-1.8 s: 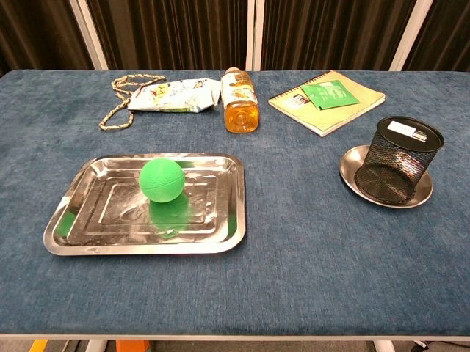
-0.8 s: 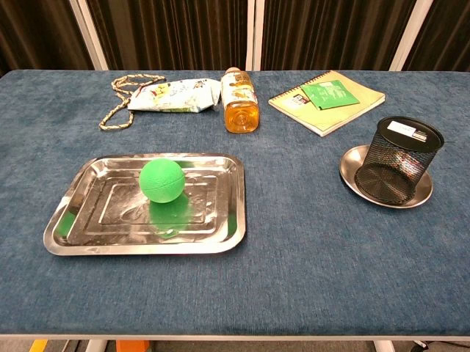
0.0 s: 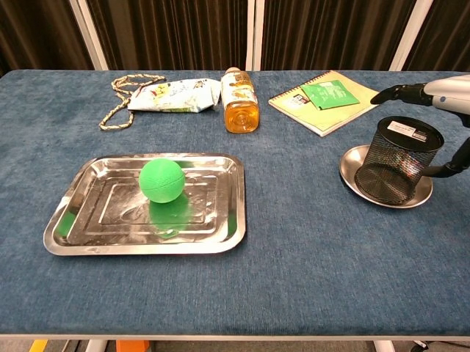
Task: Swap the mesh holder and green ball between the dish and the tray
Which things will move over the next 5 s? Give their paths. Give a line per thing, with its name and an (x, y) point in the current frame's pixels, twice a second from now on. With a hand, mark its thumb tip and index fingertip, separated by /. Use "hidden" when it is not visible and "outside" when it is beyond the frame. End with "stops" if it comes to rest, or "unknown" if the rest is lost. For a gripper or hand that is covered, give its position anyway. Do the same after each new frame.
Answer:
black mesh holder: (398, 159) (395, 156) (398, 150) (343, 130) (295, 120) (287, 132) stops
left robot hand: outside outside outside outside outside outside outside (33, 169)/(79, 67) (91, 189)/(147, 97) (142, 203)/(198, 141) (148, 207)/(198, 162)
right robot hand: (421, 172)/(372, 102) (405, 170)/(360, 105) (408, 164)/(363, 95) (351, 144)/(309, 77) (302, 132)/(261, 69) (295, 140)/(254, 76) (353, 114)/(314, 34) outside outside outside outside

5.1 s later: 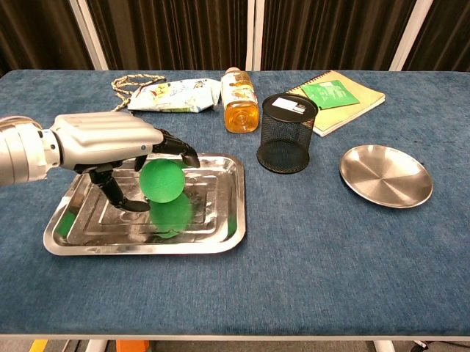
green ball: (162, 180) (161, 185) (224, 183) (291, 184) (322, 196) (326, 206) (325, 206) (319, 203) stops
left robot hand: (148, 208)/(198, 166) (157, 208)/(190, 180) (216, 210)/(255, 182) (282, 211)/(324, 187) (312, 222)/(354, 202) (314, 230)/(357, 213) (314, 230)/(360, 212) (311, 235)/(366, 213) (288, 178)/(347, 138) (242, 120)/(295, 46) (268, 129)/(313, 61)

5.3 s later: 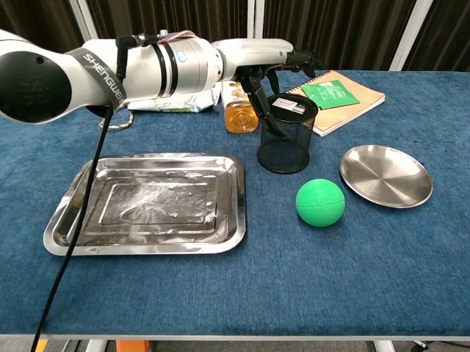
black mesh holder: (286, 133) (287, 132) (280, 123) (225, 102) (154, 144) (137, 172) stops
left robot hand: (284, 134)/(325, 70) (283, 136)/(317, 99) (276, 128)/(307, 94) (217, 109)/(250, 72) (141, 157)/(181, 106) (119, 183)/(166, 121) (81, 166)/(125, 84) outside outside outside outside
right robot hand: outside outside outside outside outside outside outside outside (344, 202)/(286, 132) (334, 217)/(278, 152) (322, 235)/(269, 177)

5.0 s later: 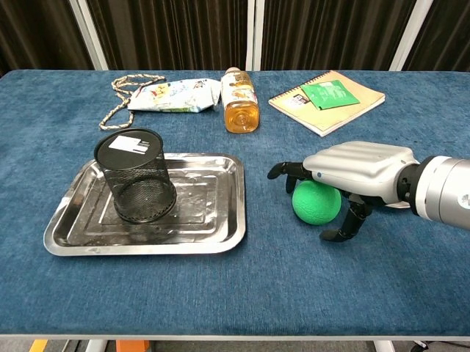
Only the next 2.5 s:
green ball: (316, 201) (318, 196) (355, 173) (383, 159) (380, 158) (377, 151)
right robot hand: (322, 235)/(269, 177) (321, 224)/(287, 193) (354, 198)/(327, 172) (388, 183)/(359, 137) (403, 185)/(366, 109) outside

